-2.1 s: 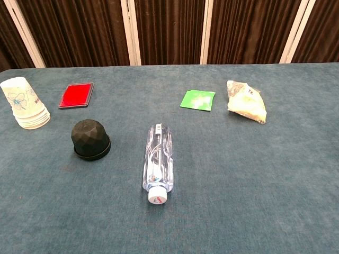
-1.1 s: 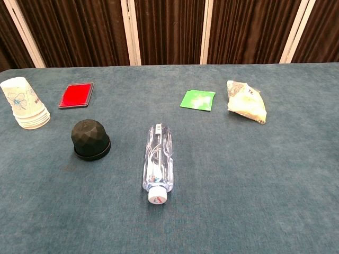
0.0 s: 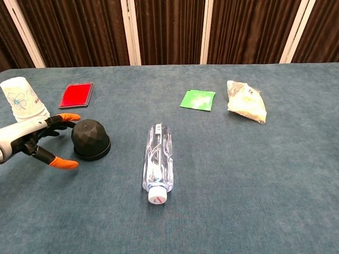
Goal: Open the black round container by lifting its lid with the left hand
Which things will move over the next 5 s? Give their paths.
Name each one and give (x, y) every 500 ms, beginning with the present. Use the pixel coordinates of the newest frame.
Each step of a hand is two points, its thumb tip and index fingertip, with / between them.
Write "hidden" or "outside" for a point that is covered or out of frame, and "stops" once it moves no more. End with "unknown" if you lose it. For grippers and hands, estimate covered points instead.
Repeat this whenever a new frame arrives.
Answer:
black faceted lid: (90, 138) (90, 138) (91, 138) (91, 138) (92, 135) (84, 100) (44, 18) (80, 113) (44, 81) (52, 55) (74, 73)
black round container base: (92, 147) (92, 147) (93, 147) (93, 147) (94, 144) (91, 109) (57, 33) (88, 125) (54, 93) (65, 69) (85, 87)
robot hand with orange fingertips: (77, 165)/(80, 117) (90, 162)/(92, 115) (95, 163)/(98, 115) (94, 162)/(96, 114) (97, 158)/(98, 113) (92, 124)/(93, 81) (55, 49)/(58, 6) (85, 140)/(96, 96) (48, 107)/(62, 65) (60, 88)/(68, 34) (80, 107)/(93, 54)

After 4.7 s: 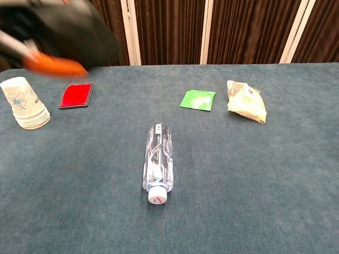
black faceted lid: (74, 34) (74, 99) (22, 72) (5, 19) (31, 69) (62, 131) (81, 135) (84, 138) (84, 139) (84, 137) (89, 127)
black round container base: (88, 49) (83, 112) (32, 86) (14, 30) (38, 79) (66, 140) (84, 144) (87, 147) (87, 147) (87, 147) (90, 146)
robot hand with orange fingertips: (86, 72)/(88, 8) (76, 131)/(96, 85) (19, 104)/(32, 53) outside outside (67, 154)/(65, 112) (85, 156)/(85, 118) (84, 154)/(92, 120) (81, 151)/(90, 117) (81, 144)/(89, 111) (88, 135)/(94, 103)

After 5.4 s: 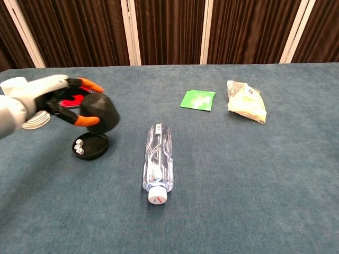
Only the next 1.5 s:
black faceted lid: (100, 113) (126, 125) (129, 129) (129, 130)
robot hand with orange fingertips: (99, 120)/(103, 91) (126, 131)/(129, 105) (129, 141)/(132, 104) (108, 108)/(115, 64)

